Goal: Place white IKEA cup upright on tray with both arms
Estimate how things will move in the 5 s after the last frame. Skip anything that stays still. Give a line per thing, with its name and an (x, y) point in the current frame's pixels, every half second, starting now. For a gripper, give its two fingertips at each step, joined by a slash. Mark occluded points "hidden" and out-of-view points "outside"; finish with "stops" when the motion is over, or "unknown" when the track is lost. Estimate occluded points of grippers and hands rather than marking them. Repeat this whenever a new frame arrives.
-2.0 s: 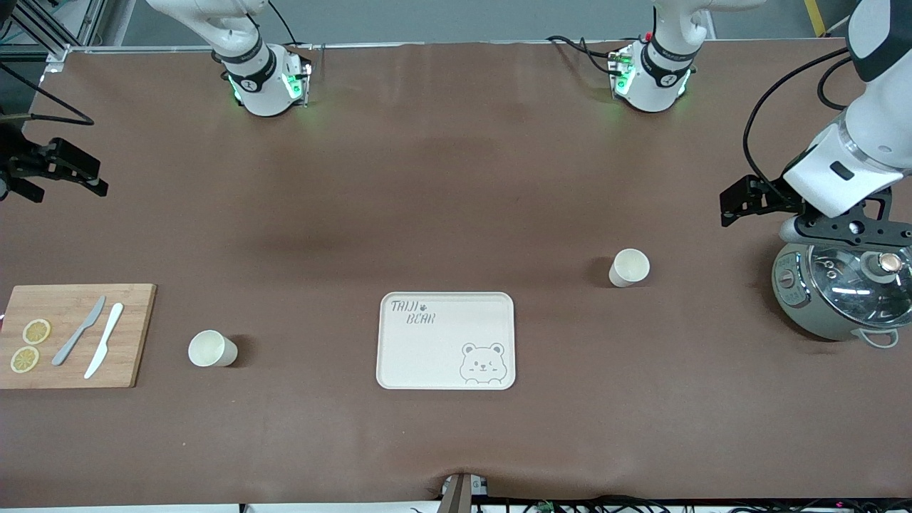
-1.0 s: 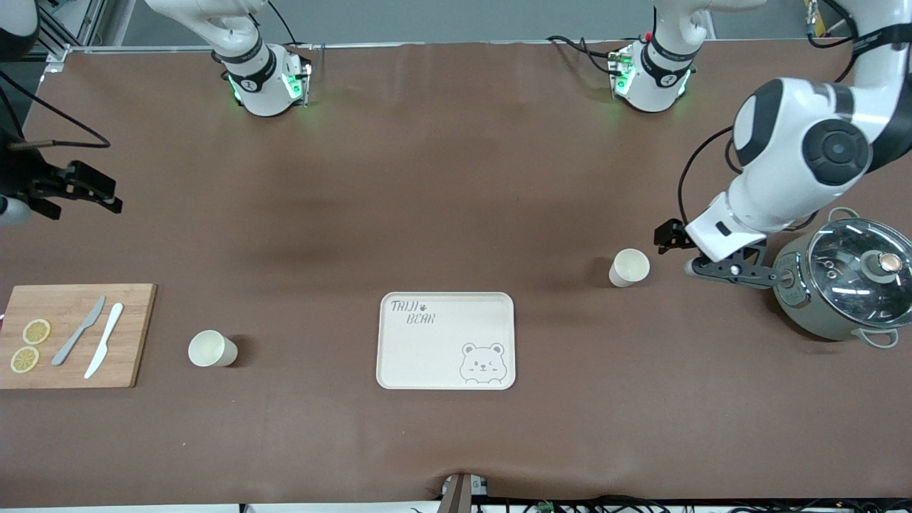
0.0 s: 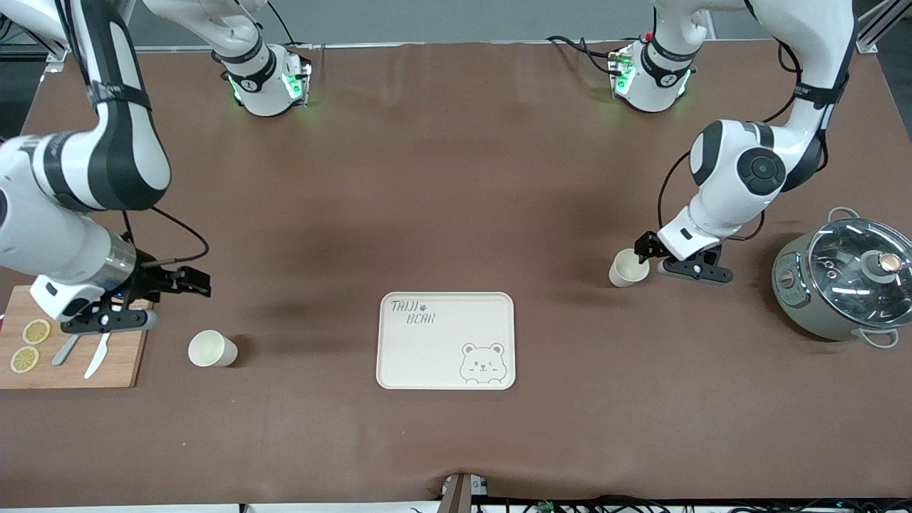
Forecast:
white cup: (212, 349) (212, 349) (213, 350) (216, 353) (222, 357) (228, 362) (239, 366) (274, 362) (309, 359) (336, 353) (357, 345)
white cup: (628, 268) (628, 268) (628, 268) (627, 269) (620, 273) (613, 278) (600, 284) (553, 301) (506, 317) (479, 322) (469, 321)
robot's left gripper: (641, 261)/(681, 269) (636, 267)/(675, 275) (632, 268)/(670, 276) (627, 268)/(665, 276) (628, 270)/(653, 275) (637, 275)/(638, 275) (613, 286)/(614, 286) (543, 306)/(544, 306) (513, 322)/(515, 321) (483, 330)/(485, 330) (481, 324)/(482, 323)
robot's right gripper: (161, 298)/(208, 293) (194, 325)/(236, 324) (214, 343)/(253, 342) (219, 349)/(254, 347) (235, 352)/(240, 351) (230, 356)/(232, 355) (243, 365)/(244, 364) (290, 363)/(292, 363) (320, 355)/(321, 355) (342, 350)/(344, 350) (368, 342)/(370, 342)

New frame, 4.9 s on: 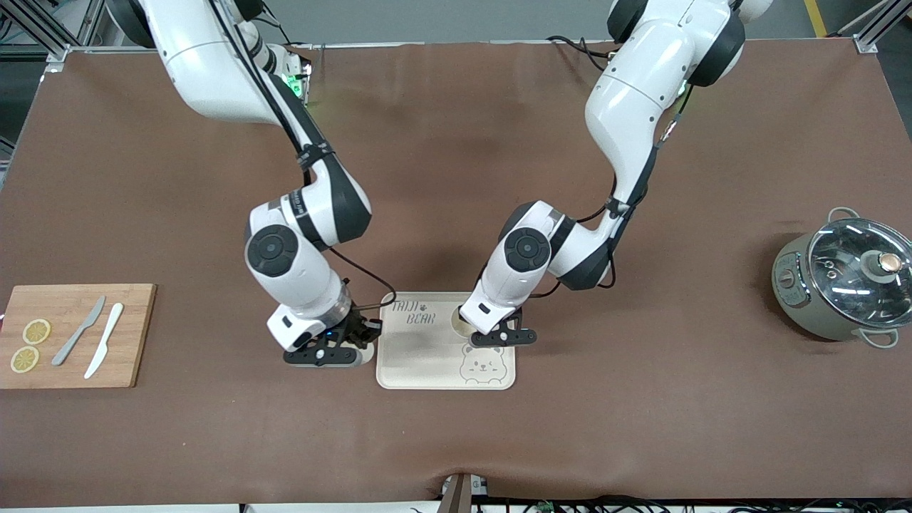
white cup: (355, 346) (369, 340) (382, 333) (396, 326) stops
robot's left gripper: (479, 324)/(480, 324) (488, 321)/(490, 321) (478, 322)/(504, 319) (500, 323)/(543, 315) (579, 339)/(627, 335) (654, 349)/(701, 350) (681, 328)/(733, 332) (731, 265)/(789, 269) (730, 238)/(789, 243) (731, 233)/(788, 240) (746, 242)/(805, 247)
robot's right gripper: (363, 344)/(364, 344) (393, 332)/(395, 332) (404, 327)/(406, 327) (406, 326)/(408, 326) (393, 327)/(420, 326) (374, 338)/(415, 337) (318, 352)/(361, 353) (276, 350)/(320, 355) (203, 344)/(250, 348) (142, 318)/(191, 319) (64, 267)/(118, 266)

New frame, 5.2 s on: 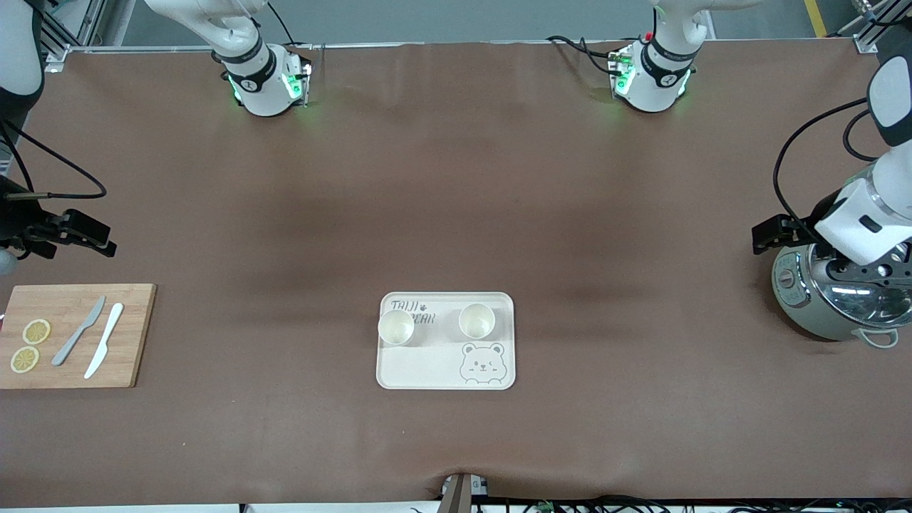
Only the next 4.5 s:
robot's left gripper: (756, 249)/(814, 252) (782, 254)/(841, 254) (772, 254)/(828, 256) stops
robot's right gripper: (57, 254)/(112, 252) (60, 250)/(115, 248) (58, 230)/(113, 227) (59, 229)/(114, 226) (46, 229)/(103, 226) (42, 224)/(101, 220) (41, 222)/(100, 218) (44, 219)/(102, 216) stops

